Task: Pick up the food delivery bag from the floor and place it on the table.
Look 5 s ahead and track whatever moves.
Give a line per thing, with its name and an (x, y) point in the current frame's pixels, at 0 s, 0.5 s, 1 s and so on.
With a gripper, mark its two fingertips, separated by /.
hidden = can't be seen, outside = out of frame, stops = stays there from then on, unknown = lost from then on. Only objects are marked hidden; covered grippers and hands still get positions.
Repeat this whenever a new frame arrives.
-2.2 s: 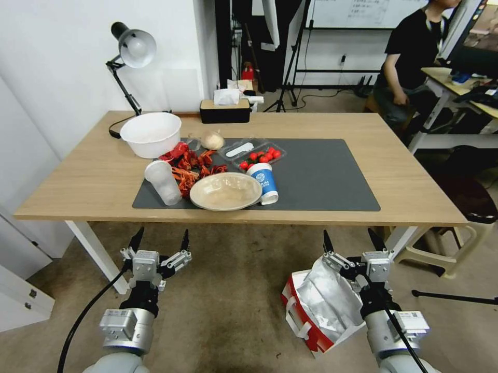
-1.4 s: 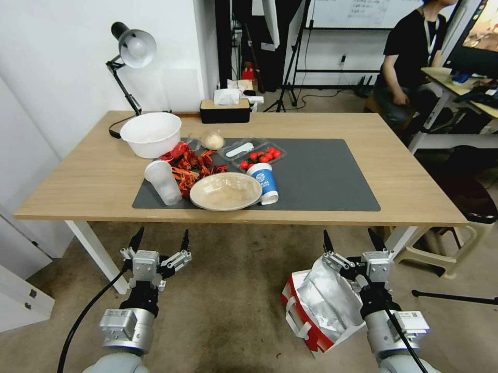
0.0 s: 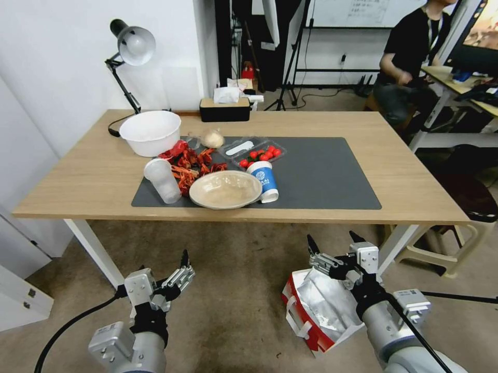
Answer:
red and white delivery bag: (324, 305) (324, 303) (325, 300) (326, 299) (327, 297) (328, 295) (329, 294) (331, 291) (332, 290) (334, 289) (337, 286)
robot's left gripper: (147, 266)/(187, 251) (141, 262)/(183, 247) (139, 260)/(182, 246) (139, 259)/(181, 245) (132, 253)/(176, 241) (129, 248)/(175, 240) stops

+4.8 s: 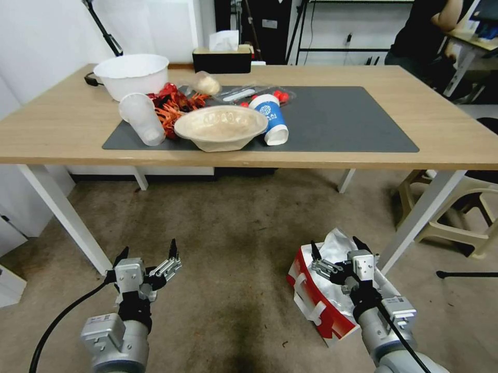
red and white delivery bag: (336, 287) (339, 285) (342, 283) (345, 281) (347, 278) (349, 275) (352, 272) stops
robot's left gripper: (131, 247)/(175, 240) (131, 247)/(176, 240) (134, 248)/(178, 241) (134, 249)/(178, 241) (135, 249)/(178, 241) (136, 251)/(180, 244) (134, 250)/(179, 242) (134, 251)/(179, 243) (128, 243)/(173, 236) (135, 237)/(180, 234) (135, 239)/(180, 235)
robot's right gripper: (354, 238)/(313, 242) (353, 239)/(313, 243) (352, 240)/(312, 244) (352, 241)/(312, 245) (352, 241)/(312, 245) (352, 241)/(312, 245) (352, 241)/(312, 246) (352, 241)/(312, 246) (355, 232)/(315, 238) (372, 196)/(338, 207) (385, 197)/(355, 211)

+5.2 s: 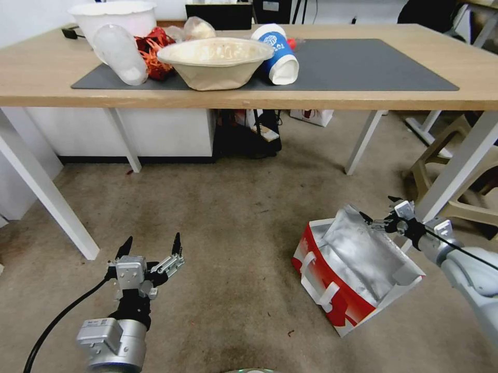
red and white delivery bag: (355, 270) (355, 270) (355, 270) (355, 269) (351, 266) (338, 266) (329, 277) (332, 291) (331, 299) (328, 305) (326, 309)
robot's left gripper: (134, 237)/(179, 234) (132, 239)/(177, 235) (131, 241)/(176, 237) (132, 241)/(176, 237) (127, 240)/(172, 235) (121, 238)/(167, 232) (114, 239)/(160, 230) (116, 238)/(162, 231) (116, 240)/(162, 232) (119, 238)/(165, 231) (120, 238)/(166, 231)
robot's right gripper: (389, 198)/(361, 213) (375, 203)/(352, 218) (363, 216)/(347, 227) (359, 219)/(354, 223) (352, 221)/(352, 221) (330, 211)/(330, 211) (331, 218)/(331, 219) (349, 227)/(349, 227) (350, 230)/(350, 231) (346, 238)/(346, 238) (344, 241)/(344, 242)

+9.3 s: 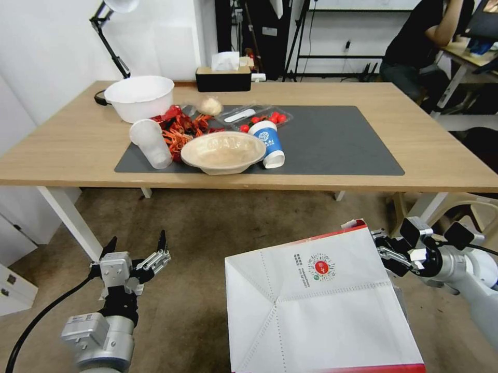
red and white delivery bag: (322, 310) (322, 310) (321, 310) (321, 309) (321, 309) (321, 309) (321, 309) (321, 309) (324, 306) (333, 298) (362, 228)
robot's right gripper: (343, 243)/(343, 243) (343, 243)/(343, 243) (342, 243)/(342, 243) (342, 242)/(342, 243) (342, 242)/(342, 242) (342, 242)/(342, 243) (343, 242)/(343, 242) (343, 242)/(343, 242) (342, 241)/(343, 241) (352, 233)/(352, 233) (399, 177)/(399, 177)

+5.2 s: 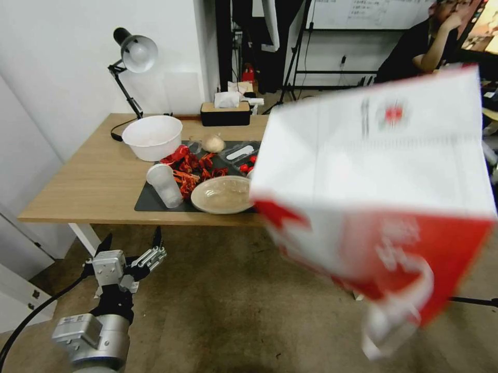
red and white delivery bag: (375, 194) (380, 168) (385, 141) (384, 143) (383, 140) (378, 138) (373, 137) (368, 137) stops
robot's left gripper: (114, 234)/(160, 227) (114, 233)/(160, 226) (111, 234)/(157, 227) (113, 236)/(159, 229) (115, 237)/(161, 230) (117, 238)/(163, 232) (119, 240)/(165, 234) (116, 240)/(163, 234) (113, 239)/(161, 232) (113, 227)/(160, 222) (129, 227)/(173, 226)
robot's right gripper: (421, 117)/(421, 117) (452, 61)/(452, 60) (445, 80)/(445, 80) (439, 96)/(439, 96) (436, 105)/(436, 105) (438, 108)/(436, 105) (447, 106)/(435, 90) (448, 110)/(430, 88) (441, 105)/(410, 98) (419, 144)/(384, 150) (412, 210)/(375, 211)

